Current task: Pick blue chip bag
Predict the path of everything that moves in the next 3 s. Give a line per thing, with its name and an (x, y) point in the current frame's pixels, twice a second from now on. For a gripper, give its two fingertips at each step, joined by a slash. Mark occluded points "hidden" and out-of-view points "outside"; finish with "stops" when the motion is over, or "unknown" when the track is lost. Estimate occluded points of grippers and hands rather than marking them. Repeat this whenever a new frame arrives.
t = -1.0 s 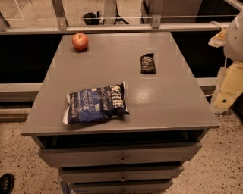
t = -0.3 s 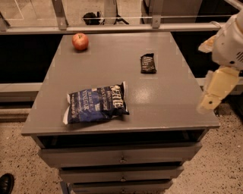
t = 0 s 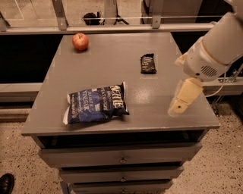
blue chip bag: (96, 104) (96, 104) (96, 104) (94, 102) (98, 99) (103, 93) (107, 83)
robot gripper: (172, 114)/(175, 63) (149, 115)/(157, 68) (128, 117)/(139, 75) (118, 111)/(125, 89) (122, 98)/(125, 88) (127, 83)/(129, 79) (127, 69)/(129, 65)

